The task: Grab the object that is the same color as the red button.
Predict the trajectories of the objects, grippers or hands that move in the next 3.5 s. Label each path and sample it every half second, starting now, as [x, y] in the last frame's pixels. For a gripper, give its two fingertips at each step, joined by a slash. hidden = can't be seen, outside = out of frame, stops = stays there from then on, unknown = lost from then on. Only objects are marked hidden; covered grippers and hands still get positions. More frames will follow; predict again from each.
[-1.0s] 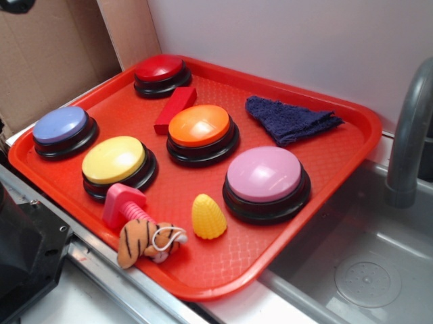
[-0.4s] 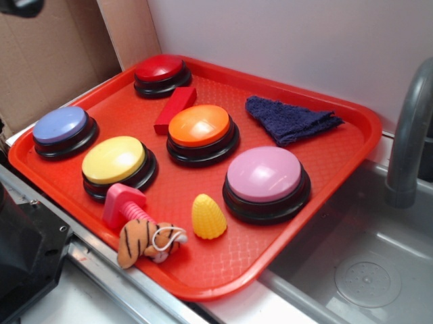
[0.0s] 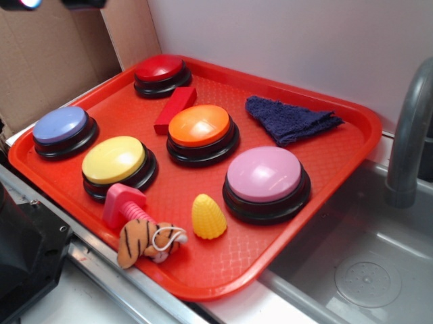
red rectangular block: [175, 110] [175, 110] [175, 110] [174, 110] [167, 110] [157, 90] [139, 58] [121, 26]
robot's right gripper: [41, 14]/[93, 12] [90, 44]/[144, 36] [124, 85]/[171, 78] [145, 110]/[189, 103] [151, 116]/[194, 109] [158, 118]/[191, 112] [137, 89]/[169, 85] [115, 34]/[145, 38]

